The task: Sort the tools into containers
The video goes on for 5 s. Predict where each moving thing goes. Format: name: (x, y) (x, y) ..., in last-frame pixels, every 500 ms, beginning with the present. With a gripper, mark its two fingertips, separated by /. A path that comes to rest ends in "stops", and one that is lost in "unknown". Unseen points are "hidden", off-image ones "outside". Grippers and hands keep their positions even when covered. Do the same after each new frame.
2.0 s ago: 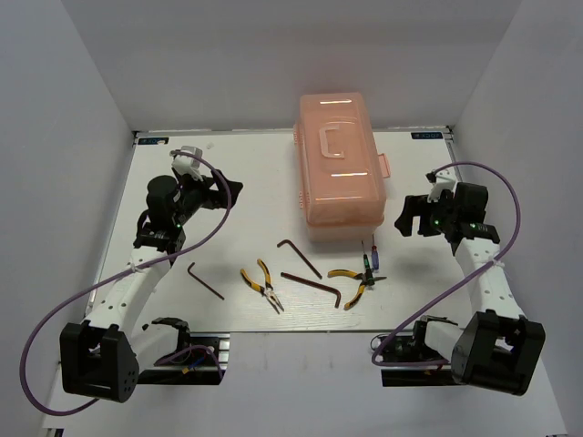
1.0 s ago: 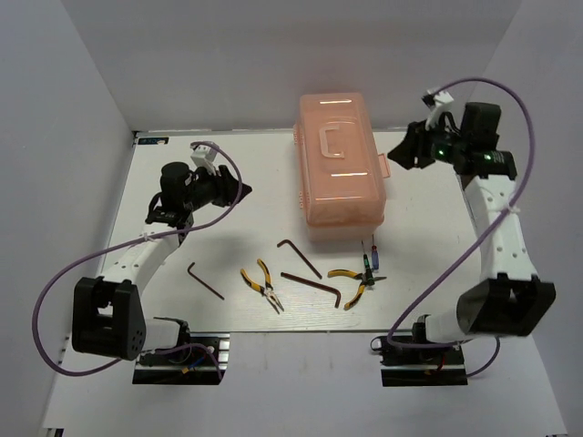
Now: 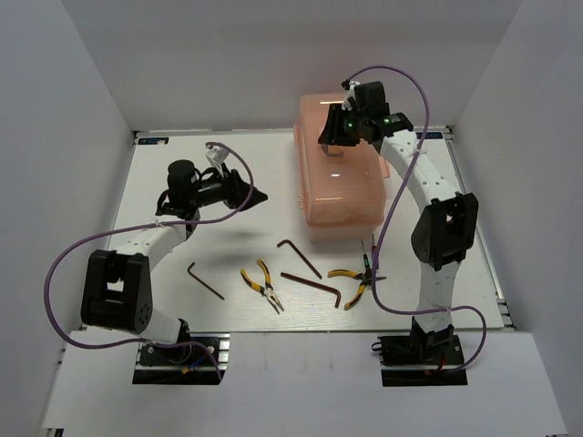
pink plastic toolbox: (341, 166) (341, 166) (341, 166) (340, 167) (340, 167) (339, 166) (338, 165) (338, 164) (335, 160) (325, 161) (316, 167)
robot's left gripper: (257, 189)/(267, 196) (261, 184)/(271, 192) (292, 147)/(301, 156) (319, 141)/(331, 148) (324, 139)/(340, 143) (325, 138)/(337, 139) (328, 138)/(335, 138) (329, 138)/(336, 137) (322, 135)/(329, 135) (252, 148)/(257, 148) (237, 163)/(244, 162)
robot's right gripper: (320, 141)/(330, 142) (319, 140)/(327, 142) (321, 137)/(327, 139) (320, 136)/(325, 139) (322, 132)/(329, 136) (380, 124)/(391, 127) (385, 156)/(398, 162) (380, 167)/(381, 168) (386, 165)/(387, 165) (395, 166)/(396, 167) (396, 168)/(398, 169)

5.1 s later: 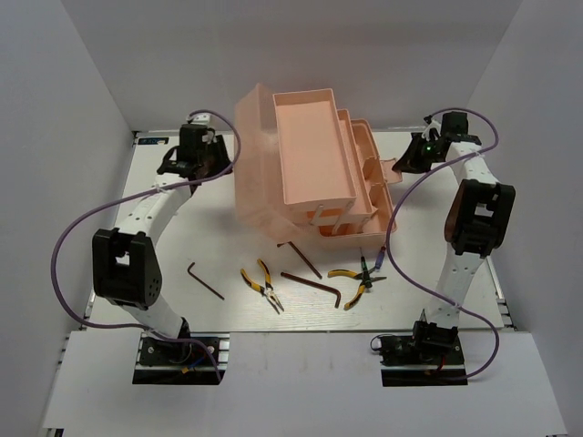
blue-handled screwdriver: (382, 252) (388, 252) (388, 252) (388, 252) (388, 252) (388, 252) (389, 251) (408, 245) (392, 210) (352, 198) (341, 208)
robot's left gripper: (216, 168)/(230, 165) (189, 173)/(208, 167) (195, 191)/(217, 184) (204, 216)/(225, 210) (218, 216)/(222, 216) (217, 214)/(234, 215) (224, 215)/(239, 218) (233, 216)/(238, 217) (238, 216)/(244, 218) (232, 220)/(243, 223) (216, 227)/(221, 226)
robot's right gripper: (396, 169)/(397, 170) (397, 170)/(399, 171) (395, 169)/(397, 170) (393, 166)/(404, 173) (415, 212)/(419, 212) (389, 244)/(401, 246) (389, 249)/(393, 249) (410, 245)/(413, 245) (399, 195)/(402, 195) (351, 191)/(360, 189) (370, 239)/(370, 239)

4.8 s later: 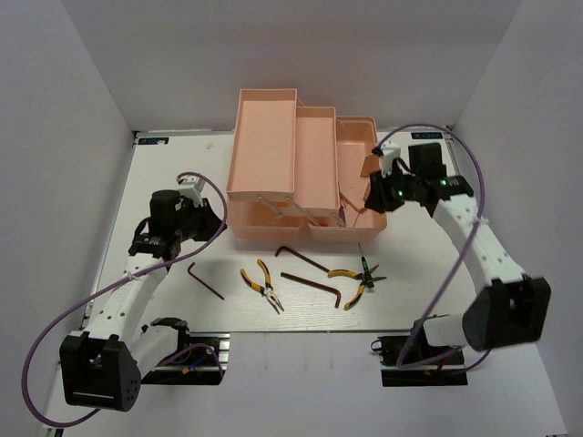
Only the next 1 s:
robot's left gripper: (224, 225)/(225, 225) (208, 226)/(225, 224) (208, 226)/(225, 224)
robot's right gripper: (365, 206)/(370, 203) (370, 284)/(375, 278) (366, 275)/(372, 270)

